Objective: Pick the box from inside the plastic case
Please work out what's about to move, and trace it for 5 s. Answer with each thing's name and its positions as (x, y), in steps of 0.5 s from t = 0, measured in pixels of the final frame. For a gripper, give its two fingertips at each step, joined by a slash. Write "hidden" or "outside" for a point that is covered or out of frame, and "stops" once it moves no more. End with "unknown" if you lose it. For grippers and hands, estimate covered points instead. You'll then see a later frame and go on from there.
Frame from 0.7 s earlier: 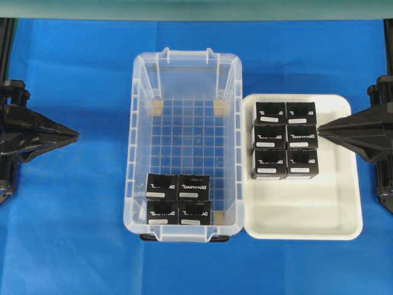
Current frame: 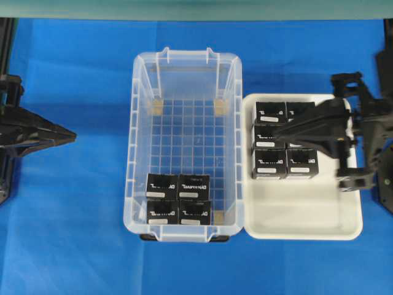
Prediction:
black Dynamixel box: (194, 187) (194, 187) (194, 187) (194, 187) (194, 187) (194, 187) (194, 184) (195, 174) (195, 170) (194, 156) (200, 111)
black Dynamixel box: (195, 213) (195, 213) (195, 213) (195, 213) (195, 213) (195, 213) (195, 211) (196, 208) (196, 205) stops
robot's right gripper: (280, 137)/(280, 137) (218, 157)/(218, 156) (199, 159)/(199, 158) (190, 180)/(190, 145) (189, 187)/(191, 146) (190, 199)/(190, 158) (191, 206)/(190, 167) (188, 195)/(188, 157) (190, 190)/(188, 153) (189, 178)/(187, 155) (183, 118)/(185, 91)

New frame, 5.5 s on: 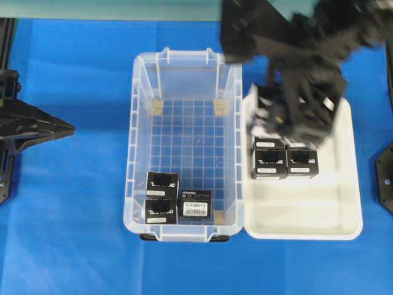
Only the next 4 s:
black Dynamixel box: (270, 114) (294, 168) (279, 193) (272, 197) stops
robot's right gripper: (267, 131)/(267, 99) (296, 184)/(296, 156) (275, 215)/(273, 189) (268, 210)/(267, 185) (268, 209)/(266, 185) (264, 214)/(265, 177) (260, 206)/(260, 164) (277, 179)/(276, 132) (314, 164)/(307, 111)

